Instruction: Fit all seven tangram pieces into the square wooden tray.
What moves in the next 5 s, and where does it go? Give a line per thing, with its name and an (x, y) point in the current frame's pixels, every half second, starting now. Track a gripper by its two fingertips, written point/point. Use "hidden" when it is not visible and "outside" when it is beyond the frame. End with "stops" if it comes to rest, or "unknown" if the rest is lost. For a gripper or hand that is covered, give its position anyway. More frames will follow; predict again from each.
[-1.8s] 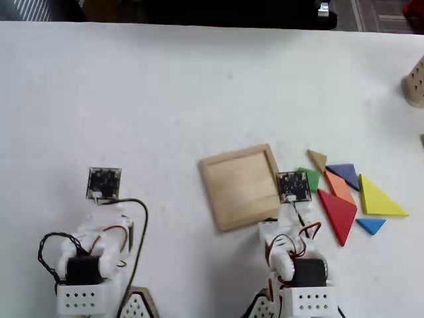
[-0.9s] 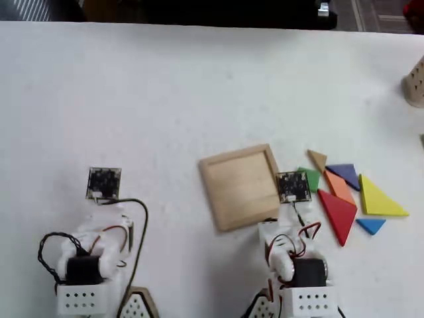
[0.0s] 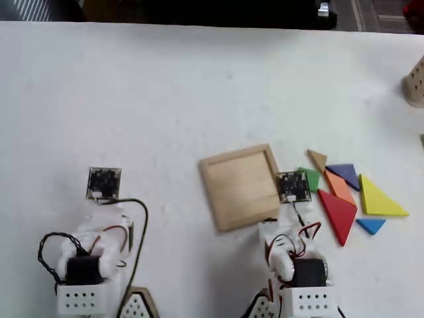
square wooden tray: (244, 187) (244, 187) (244, 187) (244, 187) (244, 187) (244, 187) (244, 187) (244, 187) (241, 187) (236, 189) (227, 192)
left gripper: (114, 220)/(120, 221) (114, 220)/(120, 221) (114, 220)/(120, 221) (116, 198)/(124, 197) (123, 178)/(137, 176) (147, 167)/(171, 167) (180, 171)/(212, 172) (200, 181)/(240, 180) (197, 182)/(212, 180) (192, 179)/(202, 177) (187, 178)/(197, 177)
right gripper: (286, 223)/(278, 223) (286, 223)/(278, 223) (284, 223)/(276, 223) (293, 219)/(285, 218) (298, 218)/(290, 218) stops

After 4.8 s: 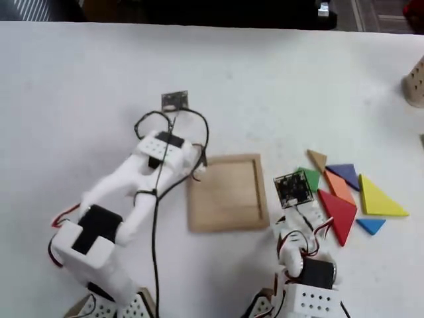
square wooden tray: (227, 193) (226, 192) (225, 191) (224, 190) (221, 187) (199, 163) (201, 171) (203, 174) stops
left gripper: (187, 178)/(197, 177) (187, 178)/(196, 178) (186, 178)/(196, 178) (186, 177)/(195, 178) (184, 172)/(193, 173) (161, 158)/(171, 156) (162, 159)/(183, 160) (161, 163)/(187, 167) (158, 168)/(178, 176) (153, 176)/(173, 183) (149, 181)/(172, 187)
right gripper: (298, 219)/(290, 221) (298, 219)/(290, 221) (298, 219)/(290, 221) (298, 219)/(290, 221) (298, 219)/(290, 221) (298, 219)/(290, 221) (298, 219)/(290, 221) (304, 220)/(296, 221) (314, 220)/(306, 221) (334, 203)/(325, 204) (351, 183)/(339, 186)

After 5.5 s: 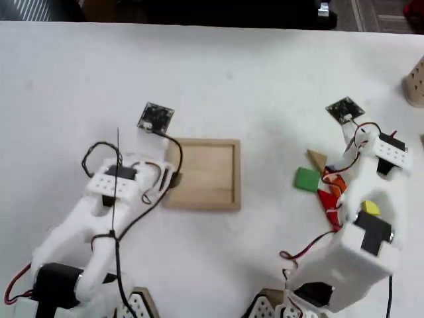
purple triangle: (345, 174) hidden hidden hidden hidden hidden hidden (206, 181) stops
orange parallelogram: (339, 187) (338, 189) (338, 197) (338, 205) hidden hidden hidden (338, 209) stops
large red triangle: (339, 214) (338, 215) (337, 223) (336, 231) stops
left gripper: (151, 174)/(180, 181) (151, 174)/(180, 182) (151, 174)/(180, 182) (151, 174)/(180, 182) (145, 170)/(175, 177) (136, 165)/(166, 169) (126, 159)/(157, 160) (120, 156)/(152, 155) (124, 156)/(154, 157) (147, 167)/(168, 170) (183, 185)/(193, 191)
right gripper: (352, 168)/(331, 180) (350, 168)/(329, 179) (348, 167)/(332, 177) (346, 167)/(335, 174) (335, 162)/(326, 169) (302, 160)/(293, 166) (248, 168)/(239, 173) (213, 168)/(202, 174) (235, 165)/(222, 172) (290, 188)/(275, 193) (325, 214)/(310, 216)

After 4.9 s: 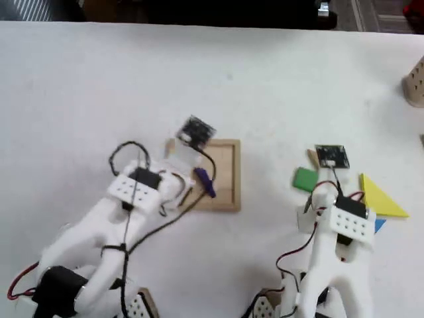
purple triangle: (205, 182) (212, 182) (217, 179) (221, 173) (223, 168) (224, 165) (224, 162) hidden hidden (227, 152) (227, 152)
left gripper: (179, 185)/(189, 191) (200, 183)/(209, 188) (210, 178)/(218, 182) (213, 171)/(220, 176) (215, 166)/(222, 171) (216, 166)/(222, 170) (216, 165)/(223, 170) (221, 158)/(227, 162) (214, 158)/(221, 163) (200, 161)/(208, 166) (184, 156)/(195, 160)
right gripper: (325, 214)/(309, 216) (326, 215)/(311, 217) (326, 216)/(311, 217) (325, 216)/(310, 217) (325, 215)/(309, 217) (325, 215)/(309, 217) (325, 215)/(309, 217) (325, 215)/(309, 217) (325, 215)/(309, 217) (325, 215)/(309, 217) (334, 209)/(319, 213)

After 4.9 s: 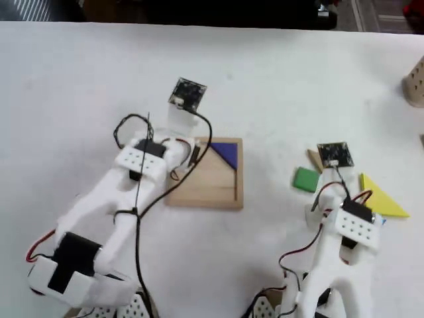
orange parallelogram: (338, 209) (338, 209) (338, 209) (339, 202) (340, 203) (340, 205) (343, 200) (350, 192) (307, 187) (251, 183) (214, 177)
left gripper: (184, 156)/(194, 160) (183, 156)/(198, 162) (182, 156)/(199, 162) (182, 156)/(199, 162) (183, 156)/(200, 162) (183, 156)/(201, 162) (183, 156)/(201, 162) (182, 155)/(199, 161) (162, 151)/(180, 155) (138, 147)/(157, 149) (124, 144)/(142, 144)
right gripper: (332, 211)/(317, 213) (341, 204)/(327, 213) (344, 198)/(331, 216) (349, 196)/(337, 215) (348, 198)/(338, 213) (346, 201)/(339, 212) (351, 197)/(343, 207) (357, 187)/(348, 195) (313, 182)/(304, 188) (256, 177)/(247, 181) (220, 169)/(208, 173)

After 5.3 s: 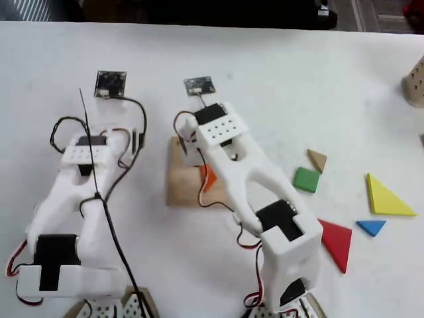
orange parallelogram: (209, 172) (209, 172) (209, 172) (205, 175) hidden (201, 166) (201, 165) (201, 164) (202, 162) (203, 163) (205, 164)
left gripper: (124, 144)/(142, 144) (142, 149)/(158, 152) (193, 176)/(205, 183) (209, 192)/(222, 199) (199, 190)/(213, 197) (182, 183)/(197, 189) (181, 183)/(196, 189) (189, 184)/(204, 190) (185, 173)/(200, 179) (187, 172)/(202, 178) (194, 176)/(209, 184)
right gripper: (217, 163)/(202, 166) (267, 167)/(254, 166) (288, 166)/(274, 164) stops

